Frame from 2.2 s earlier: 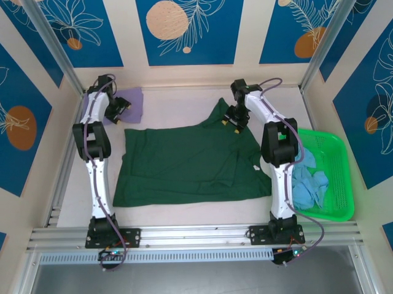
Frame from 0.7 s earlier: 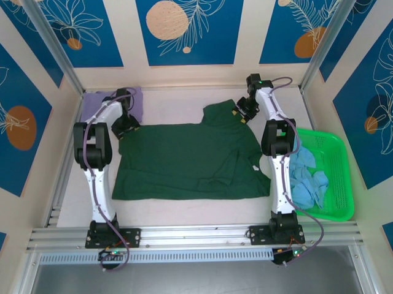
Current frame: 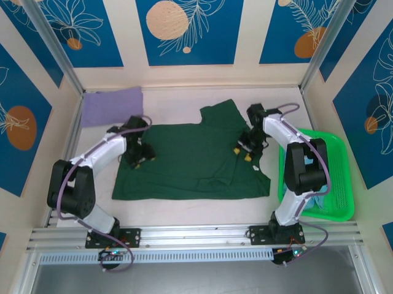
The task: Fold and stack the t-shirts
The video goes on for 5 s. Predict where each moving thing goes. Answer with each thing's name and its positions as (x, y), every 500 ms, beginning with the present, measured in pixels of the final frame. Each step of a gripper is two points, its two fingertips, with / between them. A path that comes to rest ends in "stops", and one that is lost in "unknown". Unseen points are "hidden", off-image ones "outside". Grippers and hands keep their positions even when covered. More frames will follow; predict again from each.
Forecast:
dark green t-shirt: (193, 158) (193, 158) (191, 160) (189, 161) (188, 163) stops
robot's left gripper: (139, 164)/(150, 158) (136, 184)/(145, 181) (135, 188)/(143, 184) (126, 196)/(138, 190) (134, 177)/(148, 171) (135, 189)/(148, 185) (131, 196)/(144, 193) (130, 196)/(143, 192) (127, 193)/(141, 190) (120, 180)/(137, 175) (117, 145)/(131, 139)
robot's right gripper: (237, 152)/(245, 157) (236, 183)/(242, 186) (242, 193)/(247, 196) (242, 191)/(248, 194) (229, 184)/(236, 189) (223, 183)/(230, 187) (224, 183)/(225, 184) (221, 177)/(221, 177) (203, 157)/(205, 158) (201, 138)/(211, 143) (224, 116)/(232, 122)

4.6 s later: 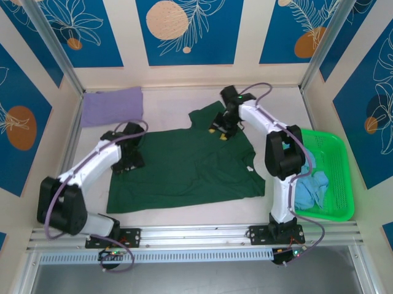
dark green t-shirt: (187, 164) (187, 164) (187, 164) (187, 164) (187, 163) (187, 162) (187, 163) (187, 168) (187, 173) stops
robot's left gripper: (122, 171)/(136, 166) (111, 140)/(125, 133) (108, 142)/(120, 134) (110, 139)/(120, 132) (112, 139)/(117, 136) (115, 135)/(115, 135) (111, 138)/(111, 138) (113, 151)/(114, 151) (111, 163)/(113, 162) (98, 168)/(108, 161) (111, 159)/(122, 153)
robot's right gripper: (212, 132)/(220, 137) (222, 109)/(231, 116) (218, 99)/(227, 105) (216, 99)/(222, 103) (217, 103)/(218, 103) (223, 94)/(224, 94) (226, 97)/(227, 97) (233, 119)/(233, 119) (241, 139)/(241, 140) (250, 154)/(257, 160) (233, 139)/(239, 142)

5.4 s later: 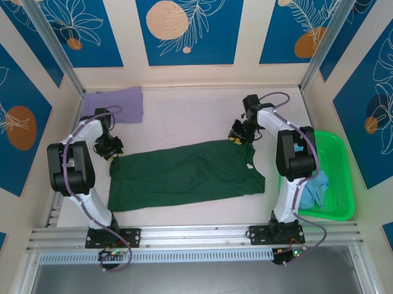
robot's left gripper: (113, 158)/(118, 156) (106, 159)/(106, 159) (95, 160)/(100, 153) (124, 155)/(131, 151) (119, 166)/(127, 161) (143, 143)/(155, 137) (173, 153)/(184, 150) stops
robot's right gripper: (231, 139)/(235, 141) (239, 143)/(242, 146) (239, 141)/(244, 146) (237, 135)/(241, 139) (241, 139)/(246, 143) (216, 131)/(224, 136) (209, 141)/(215, 143) (209, 143)/(215, 145) (210, 144)/(215, 145) (209, 147)/(213, 148) (212, 152)/(212, 152)

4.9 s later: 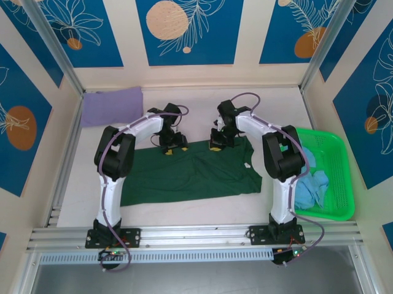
dark green t-shirt: (183, 172) (183, 172) (183, 171) (183, 171) (183, 170) (183, 170) (183, 168) (181, 154) (181, 147) (183, 148) (198, 148)
robot's left gripper: (173, 153)/(184, 150) (173, 153)/(184, 150) (173, 152)/(185, 150) (173, 152)/(185, 149) (173, 151)/(185, 149) (173, 148)/(188, 145) (161, 139)/(177, 137) (140, 170)/(157, 169) (146, 185)/(162, 186) (152, 190)/(166, 192) (193, 195)/(208, 198)
robot's right gripper: (211, 149)/(212, 149) (208, 174)/(211, 174) (211, 168)/(218, 171) (224, 158)/(230, 161) (226, 177)/(230, 178) (226, 182)/(232, 184) (232, 155)/(237, 158) (227, 135)/(231, 138) (210, 104)/(216, 110) (227, 120)/(234, 125) (250, 141)/(257, 148)

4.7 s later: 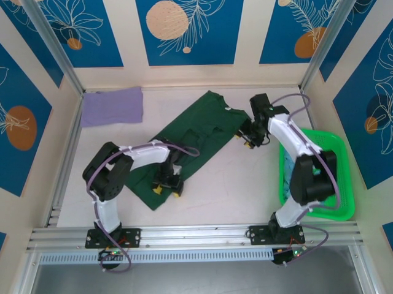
dark green t-shirt: (185, 149) (208, 148) (212, 149) (212, 149) (212, 149) (212, 149) (212, 150) (214, 145) (216, 140) (217, 136) (217, 132)
robot's left gripper: (162, 194)/(176, 197) (220, 190)/(235, 191) (220, 184)/(241, 187) (162, 193)/(175, 189) (166, 200)/(175, 197) (170, 204)/(178, 202) (174, 206)/(179, 205) (176, 204)/(176, 204) (182, 191)/(182, 191) (194, 137)/(194, 137) (190, 132)/(190, 132)
robot's right gripper: (238, 137)/(245, 143) (255, 148)/(263, 155) (259, 162)/(266, 169) (236, 205)/(247, 212) (232, 200)/(241, 205) (233, 202)/(236, 203) (236, 204)/(236, 204) (238, 214)/(238, 215) (237, 201)/(237, 201) (245, 155)/(246, 155) (242, 137)/(242, 137)

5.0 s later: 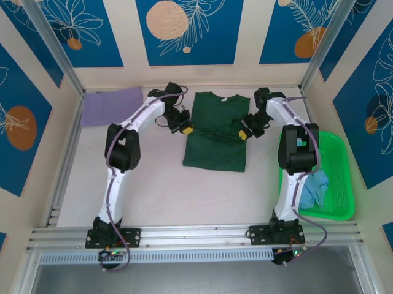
dark green t-shirt: (217, 132) (218, 131) (218, 131) (217, 133) (196, 154) (191, 162) stops
robot's left gripper: (191, 131)/(191, 131) (187, 125)/(195, 118) (194, 133)/(198, 131) (189, 161)/(192, 160) (174, 192)/(178, 192) (165, 186)/(174, 185) (169, 172)/(179, 170) (158, 163)/(170, 159) (154, 196)/(164, 191) (159, 211)/(166, 205) (162, 207)/(167, 204)
robot's right gripper: (242, 137)/(242, 137) (241, 130)/(246, 136) (233, 138)/(237, 142) (223, 167)/(225, 168) (215, 188)/(217, 189) (213, 180)/(216, 182) (213, 163)/(216, 165) (214, 156)/(220, 160) (220, 187)/(231, 192) (221, 195)/(230, 199) (224, 196)/(228, 198)

